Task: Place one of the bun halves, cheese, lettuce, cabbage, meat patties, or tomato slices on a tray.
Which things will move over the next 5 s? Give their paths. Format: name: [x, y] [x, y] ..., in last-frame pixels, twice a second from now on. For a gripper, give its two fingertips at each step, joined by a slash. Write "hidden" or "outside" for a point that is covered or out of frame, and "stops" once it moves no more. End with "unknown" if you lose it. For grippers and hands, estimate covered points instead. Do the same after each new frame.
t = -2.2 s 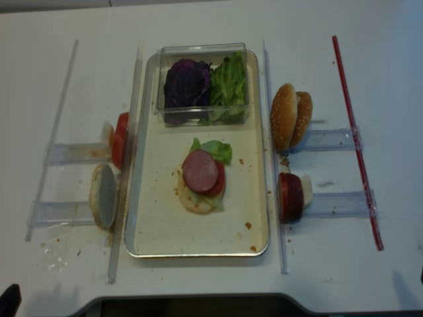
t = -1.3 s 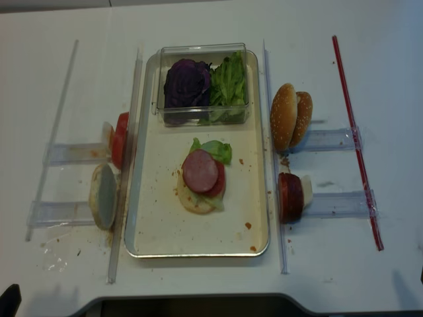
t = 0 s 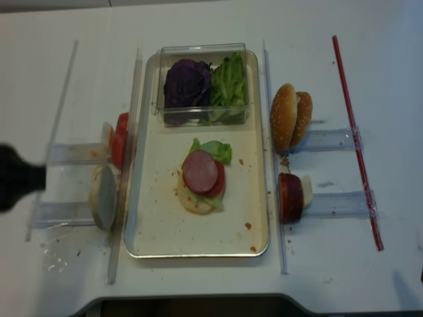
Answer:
purple cabbage leaf: [187, 82] [187, 82] [187, 82] [187, 82] [187, 82] [187, 82] [187, 82] [186, 82] [186, 77] [184, 68] [186, 85]
left gripper: [10, 206]/[40, 189] [36, 93]/[72, 93] [81, 57]/[115, 60] [149, 60]/[179, 64] [167, 72]/[193, 74] [172, 82]/[194, 82] [177, 83]/[188, 83] [179, 82]/[184, 82] [179, 76]/[184, 76] [177, 64]/[182, 64] [180, 79]/[186, 79]

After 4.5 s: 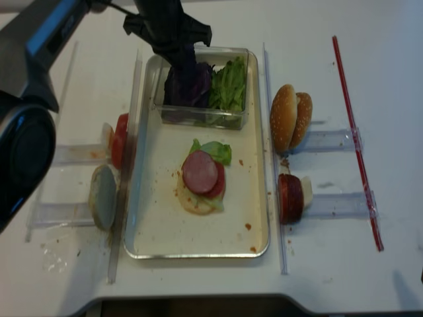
purple cabbage leaf: [184, 67] [186, 86] [188, 104] [198, 142] [193, 147] [194, 157] [196, 164] [198, 165] [200, 166] [205, 173] [207, 172]
left gripper: [177, 64]/[182, 64] [181, 80]/[186, 79] [184, 95]/[189, 95] [195, 136]/[200, 134] [189, 138]/[194, 137] [190, 149]/[195, 148] [190, 155]/[197, 153] [187, 154]/[199, 152] [185, 153]/[201, 151] [181, 152]/[207, 151] [181, 152]/[208, 151]

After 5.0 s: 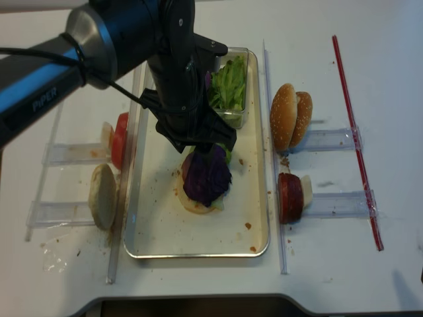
left gripper: [181, 152]/[208, 151] [165, 135]/[193, 136] [149, 118]/[178, 121] [114, 111]/[144, 115] [64, 112]/[97, 115] [31, 140]/[68, 140] [0, 217]/[28, 216] [10, 245]/[28, 245] [19, 273]/[28, 273] [21, 281]/[27, 282] [20, 283]/[25, 284]

